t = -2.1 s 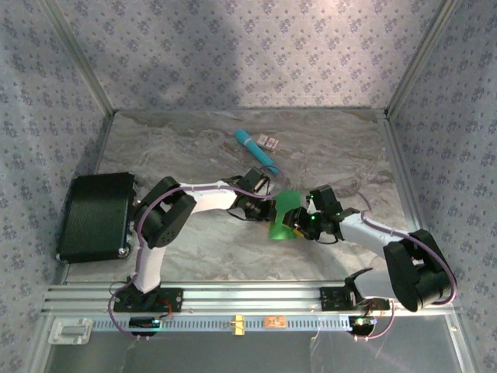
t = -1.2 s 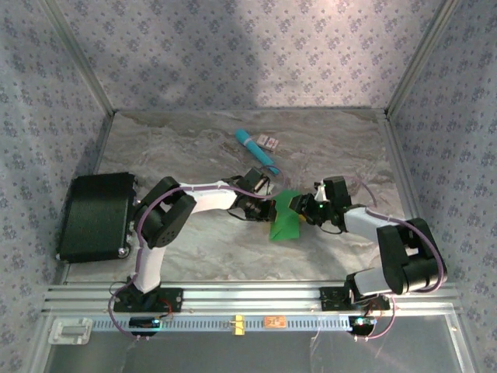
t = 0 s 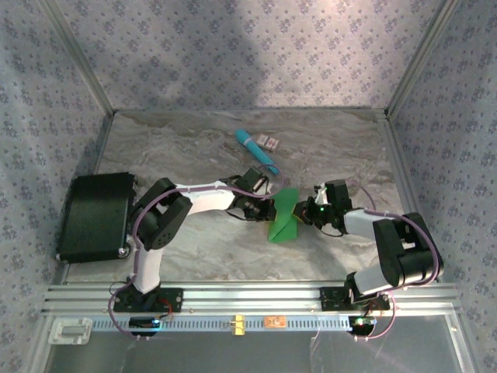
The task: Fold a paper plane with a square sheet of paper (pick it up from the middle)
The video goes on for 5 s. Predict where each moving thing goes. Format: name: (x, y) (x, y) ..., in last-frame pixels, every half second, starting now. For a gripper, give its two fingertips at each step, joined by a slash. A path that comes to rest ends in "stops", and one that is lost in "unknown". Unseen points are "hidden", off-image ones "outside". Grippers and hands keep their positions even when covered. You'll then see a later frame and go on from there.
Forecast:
green sheet of paper: (283, 215) (292, 208) (301, 205) (301, 214) (282, 217) (280, 216) (280, 216) (278, 215) stops
robot's left gripper: (273, 220)/(274, 220) (260, 205)/(265, 205) (223, 196)/(232, 193) (200, 197)/(210, 193) (200, 199)/(209, 195) (225, 204)/(235, 200) (236, 205)/(248, 201) (244, 206)/(255, 202) (258, 210)/(266, 207) (261, 214)/(267, 211) (264, 213)/(269, 210)
robot's right gripper: (292, 212)/(292, 213) (297, 202)/(297, 202) (310, 200)/(311, 200) (295, 205)/(296, 205) (260, 209)/(271, 207) (300, 210)/(301, 211) (290, 214)/(290, 214) (286, 217)/(287, 218) stops

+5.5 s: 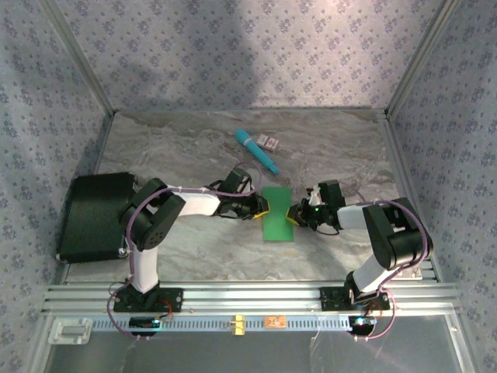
green sheet of paper: (277, 214) (271, 213) (265, 212) (261, 211) (261, 211) (262, 211) (262, 211) (261, 211) (260, 209) (258, 207) (256, 211)
robot's left gripper: (265, 213)/(268, 211) (265, 213)/(266, 212) (252, 210)/(252, 209) (250, 210)/(251, 209) (250, 210)/(251, 209) (251, 209)/(251, 209) (251, 209)/(252, 209) (251, 210)/(252, 209) (246, 211)/(249, 208) (231, 201)/(240, 195) (239, 192)/(244, 190)
robot's right gripper: (285, 217)/(286, 217) (284, 215)/(286, 217) (274, 209)/(285, 211) (250, 239)/(260, 226) (251, 238)/(259, 226) (258, 232)/(263, 226) (257, 231)/(260, 227) (257, 230)/(259, 228) (260, 230)/(260, 229) (257, 222)/(257, 222) (252, 231)/(252, 230)

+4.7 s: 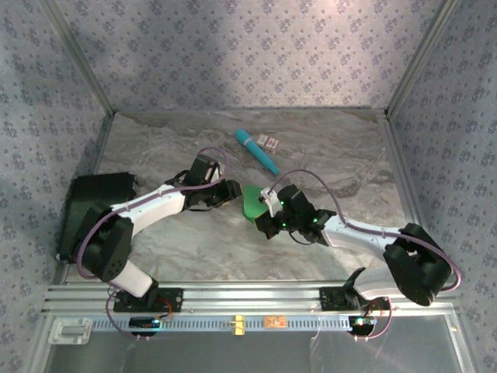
green sheet of paper: (257, 206) (256, 214) (256, 219) stops
robot's left gripper: (231, 198)/(240, 193) (246, 192)/(250, 190) (253, 206)/(255, 206) stops
robot's right gripper: (255, 222)/(255, 222) (251, 232)/(251, 232) (251, 235)/(251, 235) (256, 232)/(256, 232) (260, 228)/(261, 228) (262, 228)/(262, 228) stops

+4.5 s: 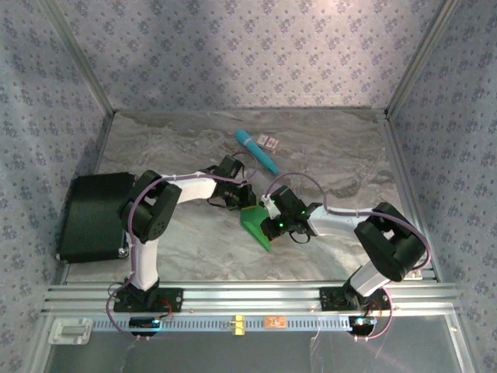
robot's left gripper: (254, 207)/(255, 206) (254, 207)/(255, 206) (254, 207)/(256, 206) (254, 207)/(256, 206) (254, 206)/(256, 206) (238, 191)/(245, 188) (255, 215)/(256, 215) (257, 220)/(257, 220) (254, 225)/(254, 225) stops
robot's right gripper: (263, 229)/(263, 229) (263, 231)/(263, 231) (264, 231)/(264, 230) (264, 230)/(265, 230) (264, 230)/(265, 230) (263, 228)/(264, 228) (265, 226)/(265, 226) (265, 226)/(265, 226) (265, 226)/(265, 226) (265, 219)/(273, 217) (257, 238)/(257, 238)

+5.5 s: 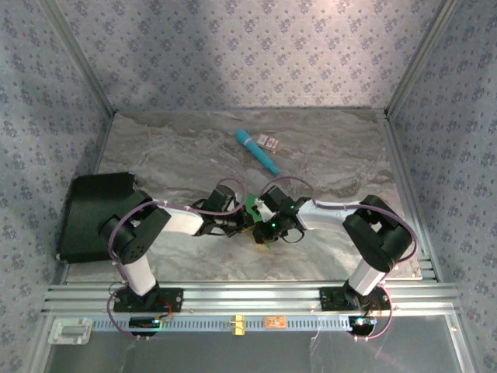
robot's left gripper: (254, 225)/(254, 225) (254, 225)/(254, 224) (254, 225)/(254, 224) (254, 225)/(254, 225) (254, 225)/(254, 224) (254, 225)/(254, 225) (253, 224)/(253, 224) (253, 224)/(254, 224) (256, 226)/(257, 226) (247, 219)/(248, 219) (243, 218)/(244, 217)
robot's right gripper: (256, 240)/(256, 240) (259, 241)/(259, 241) (255, 235)/(255, 235) (255, 238)/(256, 238) (259, 243)/(260, 243) (265, 248)/(265, 248) (260, 236)/(260, 236) stops

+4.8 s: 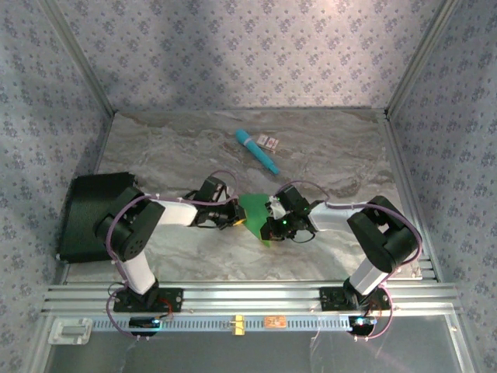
robot's left gripper: (244, 218)/(245, 218) (237, 214)/(238, 213) (248, 215)/(249, 214) (248, 220)/(248, 220) (248, 220)/(248, 220) (248, 220)/(248, 220) (248, 220)/(248, 220) (248, 220)/(248, 219) (248, 220)/(248, 219) (247, 220)/(248, 219) (259, 224)/(260, 224)
robot's right gripper: (261, 238)/(261, 238) (261, 238)/(262, 238) (261, 238)/(262, 238) (259, 236)/(259, 236) (252, 232)/(252, 232) (250, 228)/(250, 228) (257, 235)/(258, 235) (267, 242)/(267, 242) (271, 243)/(272, 243) (268, 240)/(268, 240) (268, 240)/(268, 240)

